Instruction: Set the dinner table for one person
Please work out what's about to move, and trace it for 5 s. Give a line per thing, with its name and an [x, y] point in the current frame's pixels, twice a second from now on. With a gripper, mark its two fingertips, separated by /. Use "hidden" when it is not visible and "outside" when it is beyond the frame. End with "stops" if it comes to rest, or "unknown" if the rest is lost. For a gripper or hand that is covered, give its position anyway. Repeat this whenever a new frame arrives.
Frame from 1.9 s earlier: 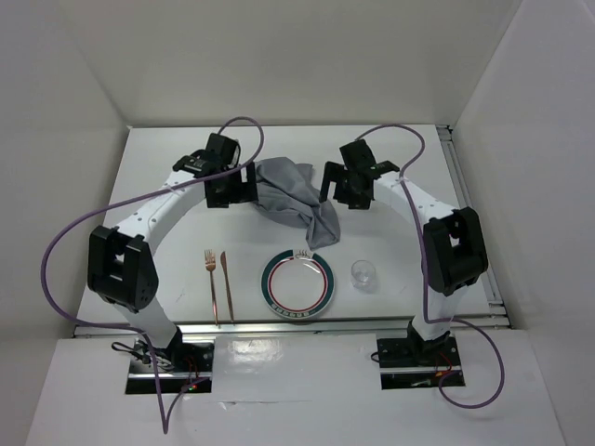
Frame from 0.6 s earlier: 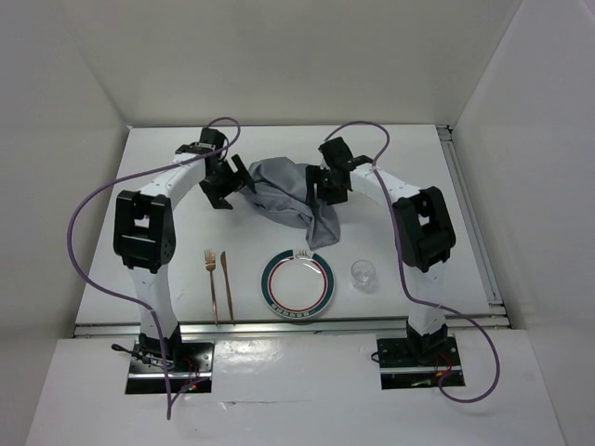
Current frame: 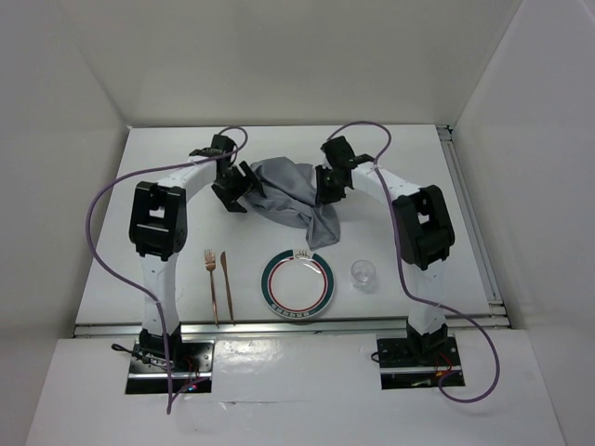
grey cloth placemat: [296, 197] [296, 197] [297, 194] [297, 191] [299, 190] [300, 190] [301, 190] [302, 190] [302, 190] [293, 166] [289, 152]
robot's left gripper: [246, 211]/[263, 196] [259, 197]/[259, 197] [220, 129]/[220, 129] [227, 155]/[227, 155] [213, 150]/[232, 133] [247, 236]/[268, 226] [263, 236]/[282, 223] [276, 223]/[276, 223] [266, 210]/[266, 210] [254, 183]/[254, 183] [221, 122]/[221, 122]
robot's right gripper: [317, 203]/[321, 203] [315, 200]/[315, 200] [331, 131]/[331, 131] [344, 185]/[344, 185] [310, 201]/[323, 203] [335, 180]/[358, 186] [356, 206]/[377, 216] [361, 216]/[375, 233] [365, 220]/[372, 234] [371, 197]/[371, 197] [379, 115]/[379, 115]

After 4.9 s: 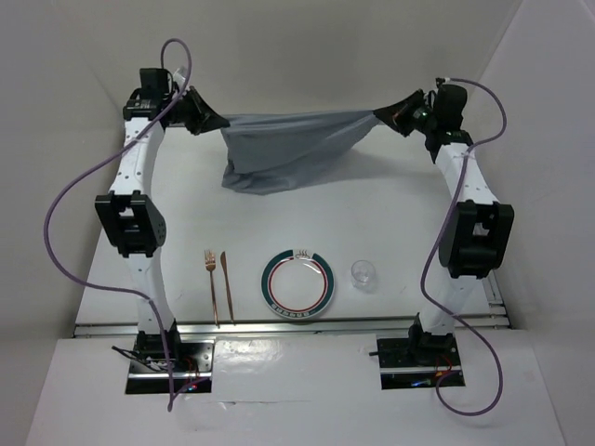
grey cloth placemat: [287, 149] [298, 167] [309, 180] [309, 187] [309, 196] [309, 201] [309, 201] [307, 195] [301, 172] [297, 162] [298, 159]
robot's left gripper: [226, 123]/[226, 123] [213, 128]/[213, 128] [213, 125]/[213, 125] [234, 100]/[234, 100] [223, 178]/[230, 167] [201, 193]/[208, 189] [220, 249]/[237, 240] [236, 241]/[236, 241] [236, 198]/[236, 198] [215, 193]/[215, 193] [200, 121]/[200, 121]
robot's right gripper: [377, 113]/[377, 113] [391, 141]/[391, 141] [404, 121]/[404, 121] [399, 92]/[399, 92] [373, 188]/[382, 196] [391, 208]/[392, 209] [378, 237]/[393, 253] [377, 246]/[384, 255] [379, 216]/[379, 216] [365, 212]/[365, 212] [393, 117]/[393, 117]

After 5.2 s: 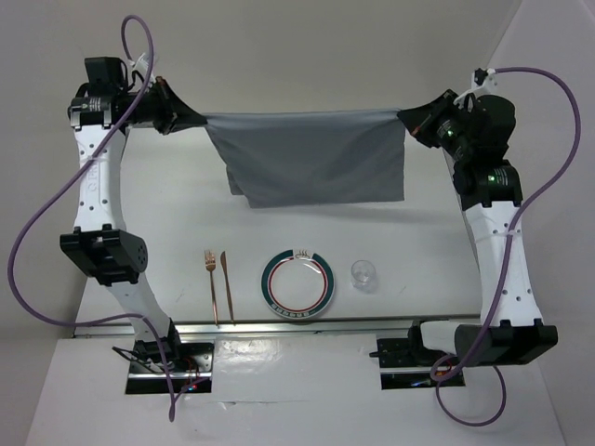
grey cloth placemat: [310, 159] [313, 166] [298, 125] [298, 191] [297, 197] [297, 197] [297, 197] [298, 196] [298, 191] stops
robot's left gripper: [205, 120]/[205, 120] [226, 107]/[226, 107] [212, 95]/[212, 95] [213, 219]/[226, 205] [205, 175]/[213, 170] [212, 174]/[224, 165] [218, 173]/[229, 164] [228, 166]/[228, 166] [229, 150]/[229, 150] [239, 156]/[250, 145] [208, 156]/[226, 141]
robot's right gripper: [403, 113]/[403, 113] [393, 103]/[393, 103] [386, 112]/[386, 112] [368, 225]/[382, 237] [379, 176]/[379, 176] [354, 154]/[362, 158] [348, 152]/[356, 156] [349, 156]/[349, 156] [360, 144]/[360, 144] [365, 144]/[368, 146] [362, 158]/[382, 170]

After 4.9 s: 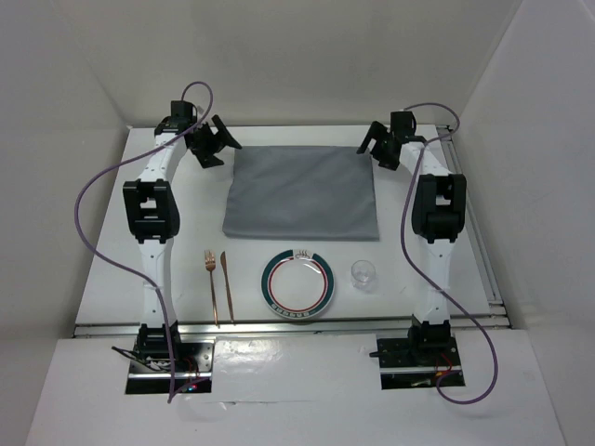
clear drinking glass: [363, 274] [363, 274] [363, 274] [363, 274] [363, 274] [363, 274] [363, 274] [363, 274] [366, 261] [352, 170] [345, 158]
robot's left gripper: [223, 162]/[239, 147] [203, 199]/[218, 190] [221, 231]/[228, 227] [223, 236]/[223, 236] [216, 246]/[222, 242] [194, 215]/[216, 204] [191, 206]/[211, 195] [197, 210]/[217, 200] [205, 209]/[224, 200] [213, 202]/[234, 194] [217, 218]/[239, 212]
robot's right gripper: [358, 152]/[379, 164] [377, 185]/[390, 194] [369, 221]/[383, 235] [375, 235]/[375, 235] [376, 239]/[376, 239] [385, 205]/[404, 218] [367, 257]/[384, 271] [365, 273]/[376, 284] [376, 267]/[376, 267] [362, 170]/[362, 170] [354, 161]/[355, 162]

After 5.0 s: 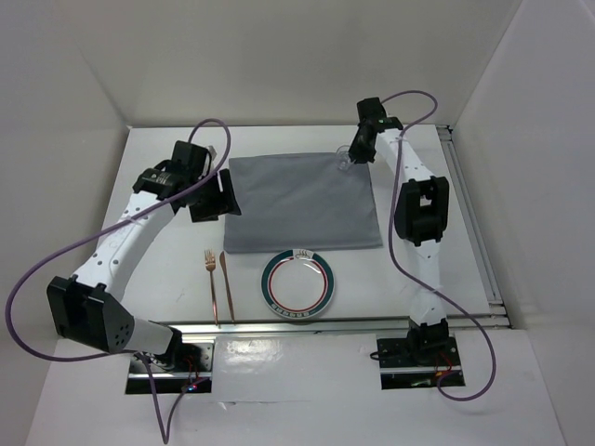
green-rimmed white plate: [297, 284] [297, 284] [297, 284] [297, 284] [299, 284] [301, 276] [299, 225] [300, 202] [298, 198] stops
robot's left gripper: [217, 218]/[239, 212] [218, 224]/[243, 218] [229, 247]/[258, 244] [245, 284]/[269, 281] [260, 290]/[276, 287] [273, 277]/[275, 276] [266, 205]/[268, 204] [274, 200]/[275, 199] [271, 200]/[272, 199] [253, 206]/[274, 196] [217, 230]/[229, 225]
robot's right gripper: [354, 161]/[355, 162] [361, 162]/[362, 163] [349, 153]/[372, 164] [377, 141]/[404, 156] [376, 167]/[403, 181] [378, 163]/[405, 178] [382, 166]/[411, 180] [380, 173]/[410, 186] [379, 180]/[408, 193] [377, 184]/[405, 197] [374, 195]/[403, 207]

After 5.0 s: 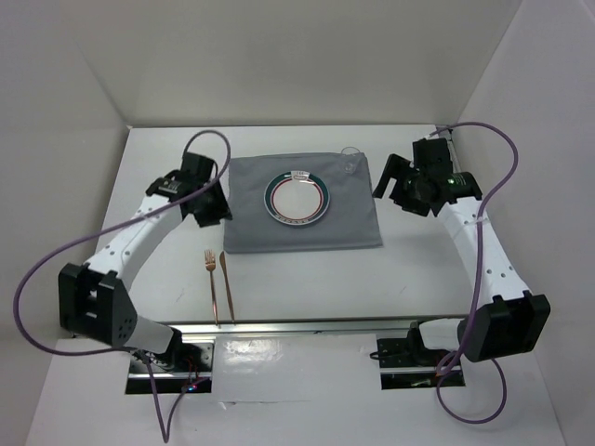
copper fork: [213, 284] [213, 284] [210, 282] [219, 231] [251, 204] [253, 206] [255, 204] stops
robot's left gripper: [219, 223]/[231, 218] [202, 281]/[218, 274] [209, 282]/[209, 282] [208, 215]/[208, 215] [250, 195]/[250, 195] [253, 207]/[253, 207] [256, 199]/[256, 199] [244, 199]/[259, 198] [176, 160]/[199, 150] [129, 184]/[151, 169] [138, 192]/[160, 178]
robot's right gripper: [375, 194]/[403, 206] [371, 196]/[399, 208] [370, 196]/[398, 209] [368, 196]/[395, 209] [369, 195]/[396, 208] [370, 195]/[398, 208] [370, 195]/[397, 208] [367, 196]/[394, 209] [258, 260]/[287, 256] [209, 284]/[226, 278] [216, 293]/[232, 286]

